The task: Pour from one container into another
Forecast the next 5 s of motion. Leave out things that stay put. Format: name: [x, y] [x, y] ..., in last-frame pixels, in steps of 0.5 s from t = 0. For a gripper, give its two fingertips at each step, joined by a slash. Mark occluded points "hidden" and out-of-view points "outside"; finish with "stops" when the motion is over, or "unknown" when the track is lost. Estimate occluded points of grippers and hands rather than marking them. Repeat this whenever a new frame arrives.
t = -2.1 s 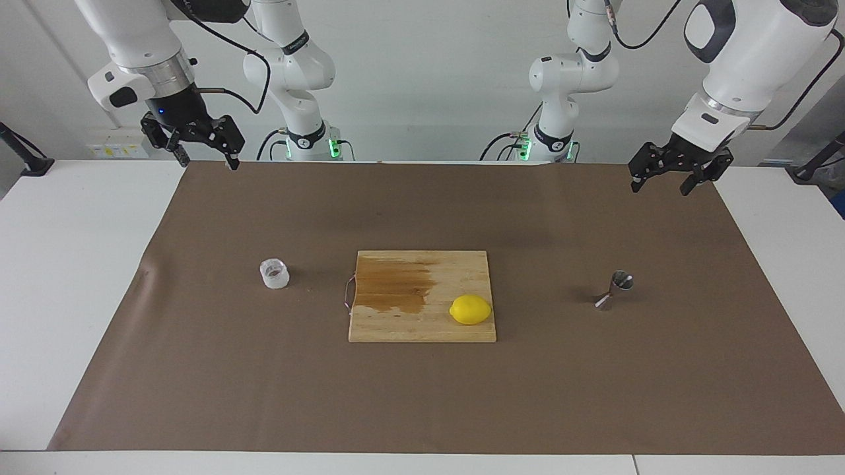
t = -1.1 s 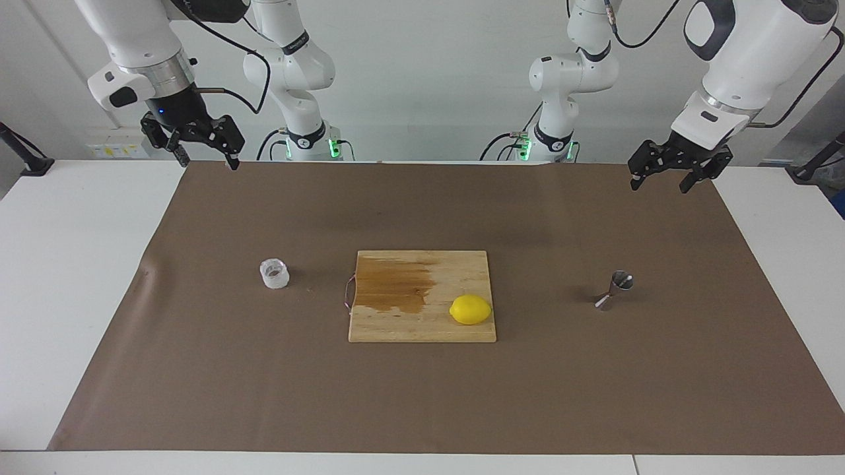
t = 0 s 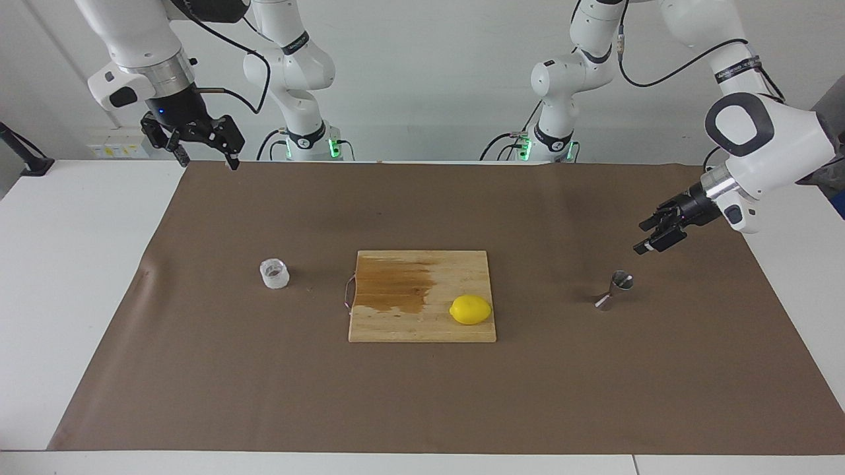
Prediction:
robot's left gripper: [646, 260]/[637, 234] [657, 274]/[631, 245] [651, 278]/[620, 251] [646, 282]/[613, 256] [640, 286]/[607, 260] [637, 290]/[604, 264] [644, 293]/[609, 268] [643, 295]/[609, 270] [639, 295]/[609, 273] [639, 296]/[610, 275] [631, 294]/[611, 280]

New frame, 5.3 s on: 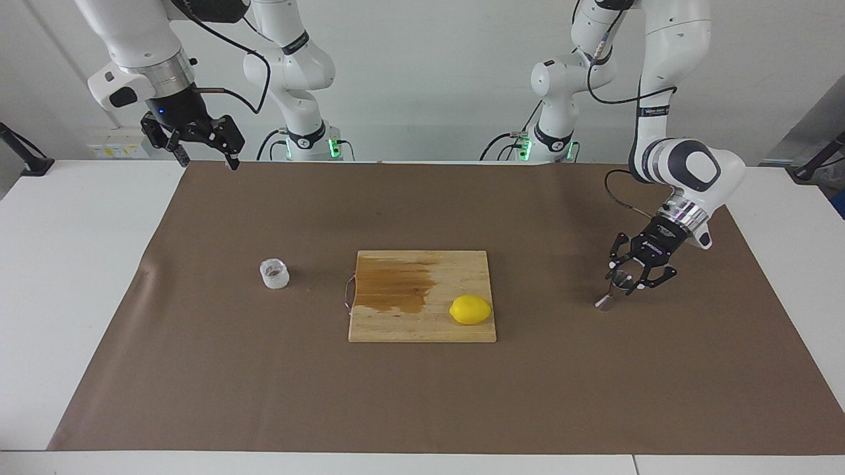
metal jigger: [614, 290] [615, 293] [604, 292] [544, 281] [473, 273] [415, 274] [398, 281] [385, 286] stops
robot's left gripper: [630, 294]/[611, 280] [632, 296]/[613, 282] [602, 294]/[584, 278] [520, 284]/[502, 268] [456, 274]/[440, 260] [408, 288]/[392, 273] [393, 294]/[378, 280] [391, 294]/[376, 280] [393, 296]/[376, 279] [398, 298]/[374, 276] [400, 295]/[370, 270]

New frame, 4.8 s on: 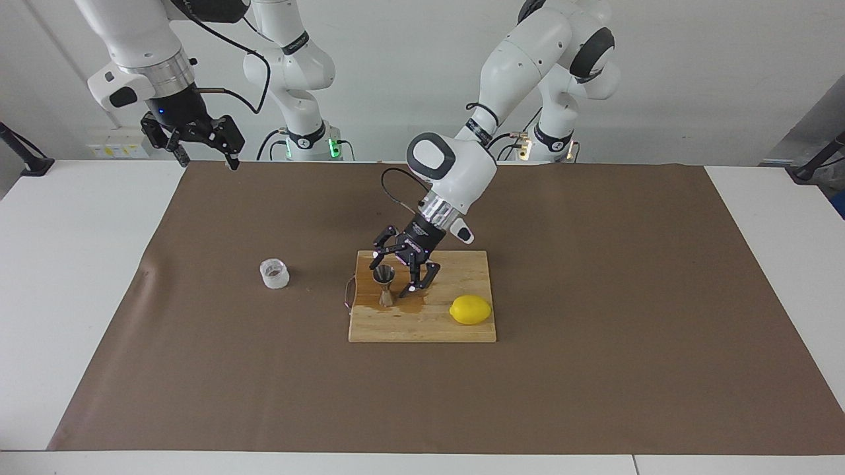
robot's left gripper: [402, 298]/[373, 272] [397, 284]/[366, 259] [443, 302]/[415, 274] [489, 300]/[472, 273] [544, 296]/[537, 269] [567, 289]/[575, 266] [603, 275]/[627, 261] [623, 252]/[660, 249] [643, 208]/[688, 207] [642, 189]/[687, 189] [641, 181]/[686, 181]
robot's right gripper: [188, 163]/[234, 166] [188, 163]/[234, 166] [186, 163]/[232, 166] [186, 144]/[232, 147] [190, 157]/[238, 151] [196, 203]/[236, 180] [216, 242]/[240, 210] [249, 278]/[260, 245] [269, 291]/[279, 259] [278, 290]/[286, 259] [281, 286]/[286, 269]

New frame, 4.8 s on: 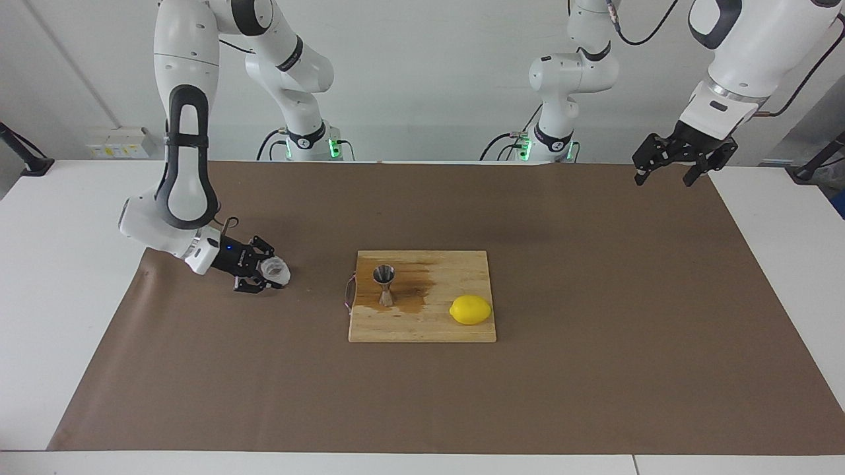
small clear cup: [276, 272] [289, 272] [324, 261] [351, 252] [358, 252] [362, 251] [364, 252] stops
robot's right gripper: [280, 286]/[285, 269] [290, 289]/[295, 271] [329, 277]/[336, 258] [349, 269]/[358, 250] [351, 268]/[363, 250] [352, 267]/[364, 250] [353, 265]/[366, 249] [355, 268]/[368, 252] [355, 269]/[368, 253] stops

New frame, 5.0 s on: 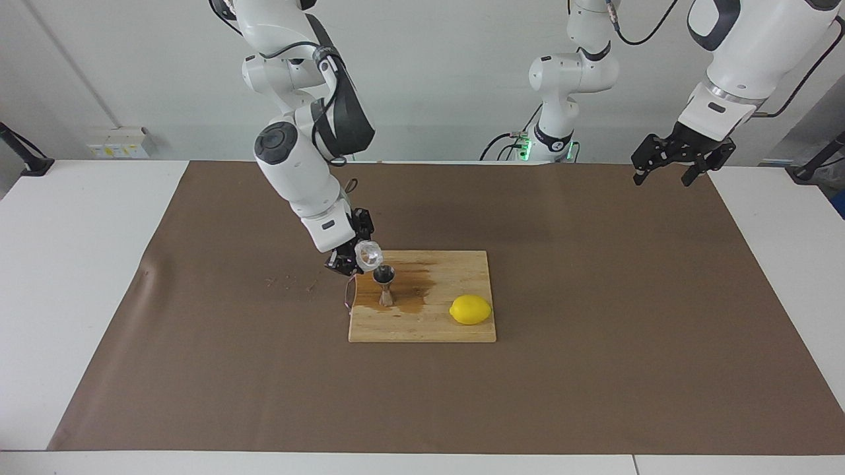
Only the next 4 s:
small clear cup: [368, 256] [355, 260] [316, 266] [286, 267] [281, 269] stops
robot's right gripper: [361, 272]/[370, 253] [355, 278]/[361, 258] [320, 286]/[323, 267] [291, 282]/[293, 265] [287, 285]/[289, 269] [281, 281]/[287, 250] [278, 263]/[297, 231] [257, 245]/[292, 227] [230, 203]/[273, 202]

